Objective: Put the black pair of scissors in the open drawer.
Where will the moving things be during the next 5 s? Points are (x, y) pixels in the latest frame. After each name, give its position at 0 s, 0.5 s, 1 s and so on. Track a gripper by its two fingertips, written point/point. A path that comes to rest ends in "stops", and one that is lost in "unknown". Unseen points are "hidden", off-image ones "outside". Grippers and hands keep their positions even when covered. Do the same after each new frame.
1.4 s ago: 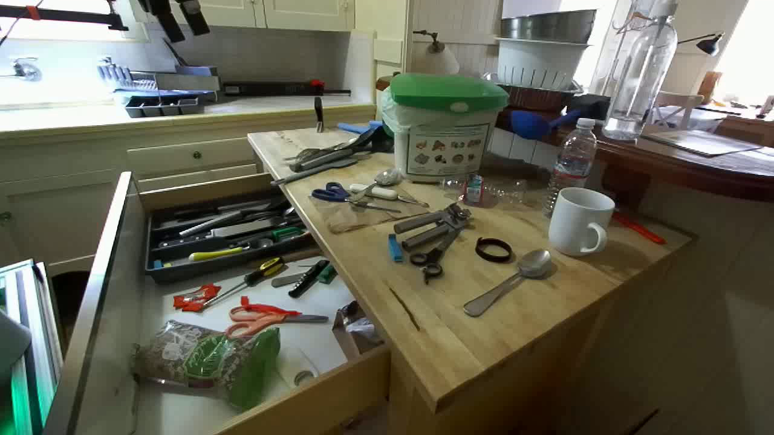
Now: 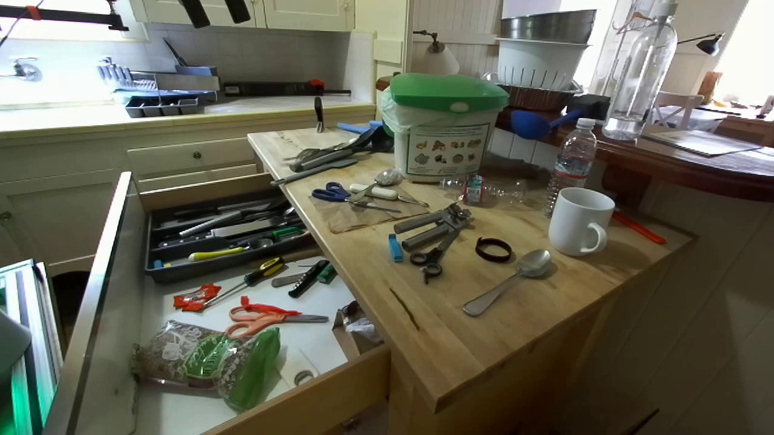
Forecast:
gripper: (243, 23)/(205, 29) (309, 46)/(258, 39) (337, 69)/(291, 55) (370, 115)/(329, 95) (429, 171)/(387, 150) (451, 227)/(408, 197) (467, 228)/(420, 201) (478, 255)/(428, 236) (466, 255)/(419, 238) (475, 263)/(427, 244) (477, 263)/(432, 246)

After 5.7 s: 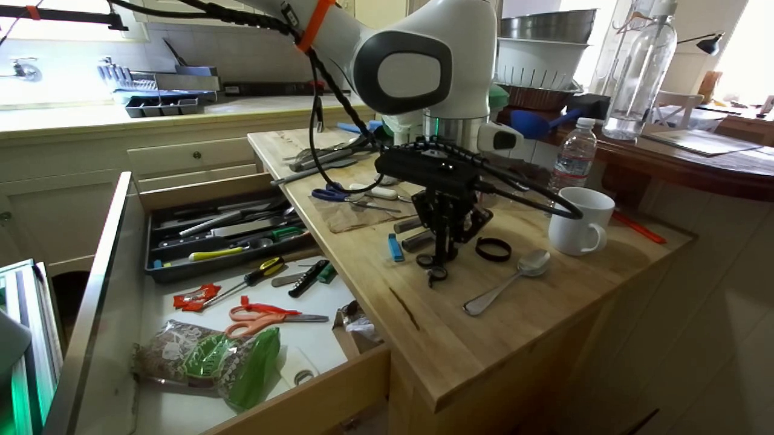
black scissors: (441, 255) (436, 258) (414, 245) (380, 241) (349, 228) (327, 217) (316, 216) (278, 245) (276, 248) (265, 262) (254, 276)
gripper: (453, 259)/(442, 255) (447, 263)/(437, 258) (429, 248)/(418, 243) (390, 238)/(378, 236) (357, 224)/(346, 226) (324, 209)/(313, 211) (323, 213)/(311, 215) (287, 236)/(276, 239) (284, 238)/(273, 241) (267, 252)/(256, 254) (258, 271)/(248, 270)

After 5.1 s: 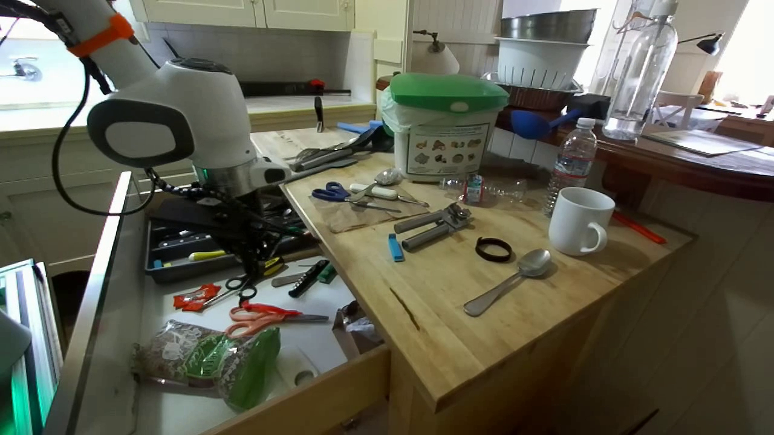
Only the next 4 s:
black scissors: (252, 280) (255, 288) (258, 296) (263, 303) (269, 311) (273, 316) stops
gripper: (261, 273)/(251, 271) (270, 282)/(263, 279) (263, 297)/(258, 292) (273, 316)/(269, 310) (277, 321)/(273, 311) (255, 332)/(243, 306) (285, 341)/(257, 319) (303, 344)/(264, 328) (333, 314)/(286, 310)

